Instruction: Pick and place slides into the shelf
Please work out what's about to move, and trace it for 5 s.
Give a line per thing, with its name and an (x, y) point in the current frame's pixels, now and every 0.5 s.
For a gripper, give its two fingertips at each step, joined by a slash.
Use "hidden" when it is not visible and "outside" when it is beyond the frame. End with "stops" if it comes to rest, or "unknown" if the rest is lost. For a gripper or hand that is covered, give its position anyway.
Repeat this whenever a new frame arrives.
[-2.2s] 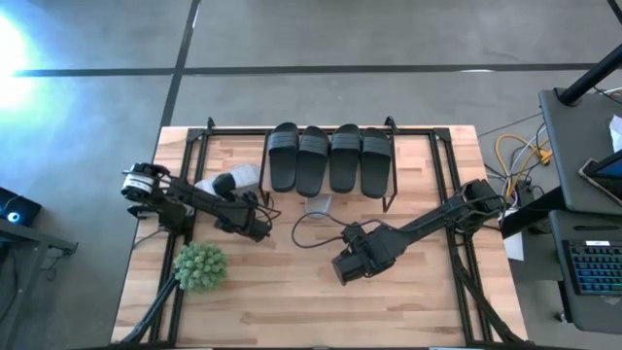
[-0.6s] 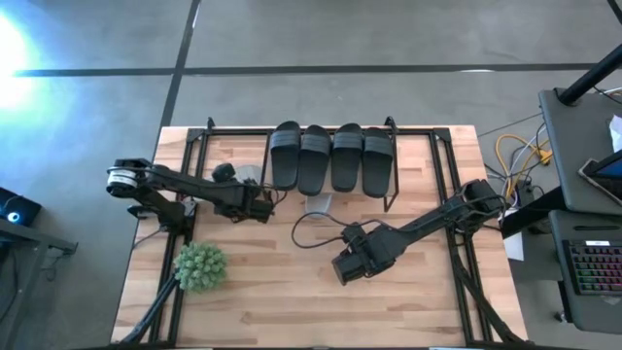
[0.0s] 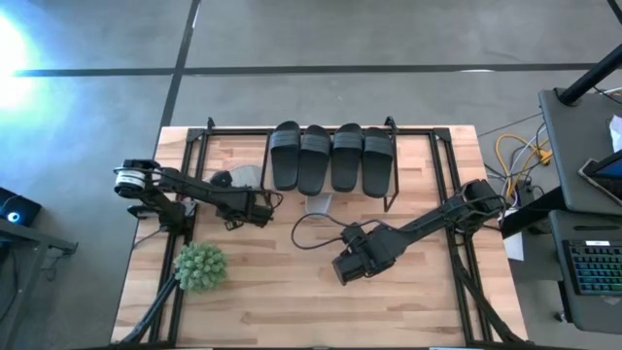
light grey slide sandal: (227, 185) (227, 185) (228, 184) (228, 183) (230, 179) (227, 172) (222, 160) (230, 159) (253, 195) (276, 247) (304, 272)
robot's left gripper: (225, 190)/(228, 201) (225, 188)/(229, 198) (224, 186)/(228, 197) (221, 184)/(224, 193) (222, 185)/(223, 189) (225, 175)/(228, 179) (206, 165)/(209, 169) (211, 142)/(215, 144) (238, 195)/(240, 197) (259, 244)/(261, 245) (296, 280)/(297, 280)

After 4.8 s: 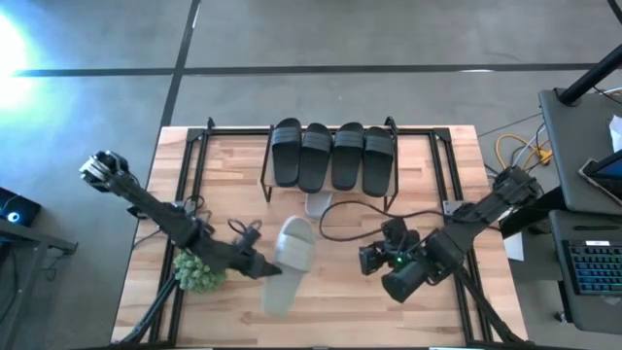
light grey slide sandal: (289, 265) (320, 270) (335, 266) (342, 272) (340, 274) (320, 264) (319, 264) (321, 264) (324, 259) (328, 259) (331, 259)
robot's left gripper: (278, 268)/(279, 269) (315, 278)/(316, 278) (326, 272)/(329, 272) (316, 292)/(322, 294) (302, 264)/(303, 270) (269, 234)/(272, 242) (277, 268)/(279, 283) (302, 275)/(303, 288) (294, 254)/(297, 266) (309, 244)/(309, 244) (316, 241)/(316, 241)
robot's right gripper: (361, 248)/(374, 243) (364, 257)/(376, 251) (365, 257)/(377, 253) (365, 259)/(378, 255) (362, 293)/(370, 289) (330, 263)/(330, 263) (350, 272)/(350, 272) (353, 274)/(353, 274) stops

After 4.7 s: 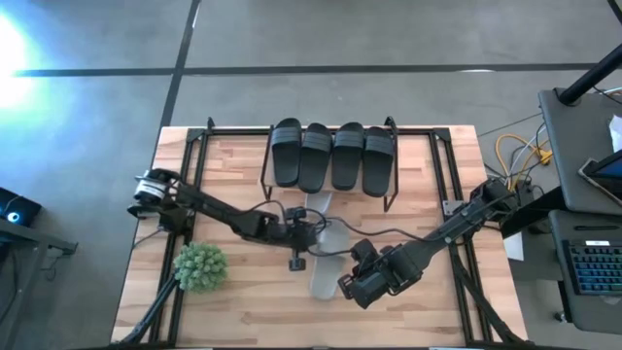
light grey slide sandal: (330, 259) (332, 259) (333, 260) (335, 260) (336, 259) (340, 246) (349, 215) (351, 194) (352, 188) stops
robot's left gripper: (317, 241)/(317, 241) (309, 250)/(309, 251) (319, 262)/(319, 263) (304, 258)/(304, 259) (284, 263)/(284, 264) (276, 263)/(275, 264) (273, 267)/(272, 268) (272, 268)/(272, 269) (273, 266)/(273, 267) (270, 278)/(270, 279) (264, 285)/(263, 286)
robot's right gripper: (356, 272)/(356, 272) (358, 283)/(358, 283) (356, 286)/(356, 286) (349, 304)/(349, 304) (331, 318)/(331, 318) (331, 286)/(331, 286) (347, 252)/(347, 252) (347, 230)/(347, 230) (342, 231)/(342, 231) (319, 219)/(319, 219) (320, 214)/(320, 214)

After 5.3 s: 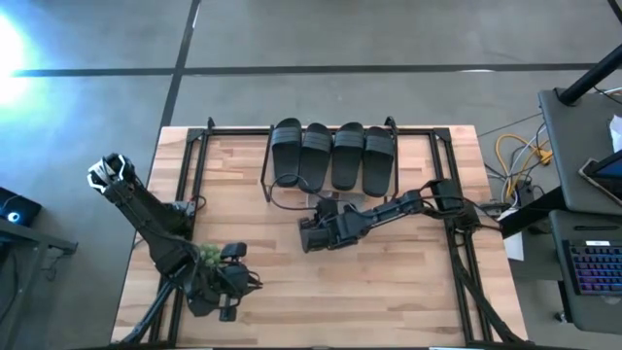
robot's right gripper: (320, 210)/(320, 210) (319, 218)/(319, 218) (320, 231)/(320, 231) (319, 217)/(319, 217) (318, 212)/(318, 212) (317, 206)/(317, 206) (315, 216)/(315, 216) (314, 217)/(314, 217) (340, 233)/(340, 233) (355, 237)/(355, 237) (353, 224)/(353, 224)

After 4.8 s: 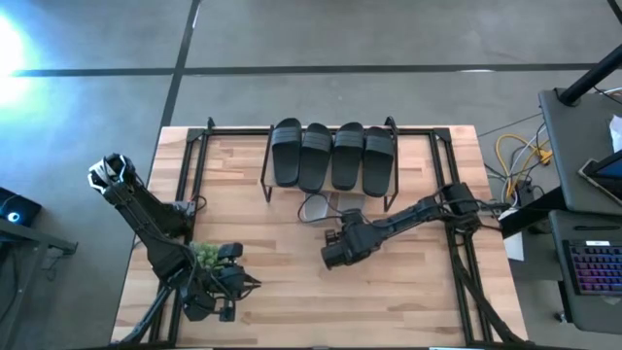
robot's left gripper: (260, 285)/(260, 286) (260, 285)/(260, 286) (260, 285)/(260, 286) (260, 285)/(260, 286) (262, 281)/(262, 281) (247, 242)/(247, 243) (245, 233)/(245, 234) (266, 206)/(265, 207) (246, 210)/(246, 210) (239, 197)/(239, 197) (240, 194)/(240, 195)
robot's right gripper: (353, 228)/(353, 228) (353, 224)/(353, 224) (350, 230)/(350, 230) (349, 234)/(349, 234) (338, 266)/(338, 266) (348, 227)/(348, 227) (377, 247)/(377, 247) (400, 217)/(400, 217) (398, 204)/(398, 204) (402, 210)/(402, 210) (399, 219)/(399, 219)

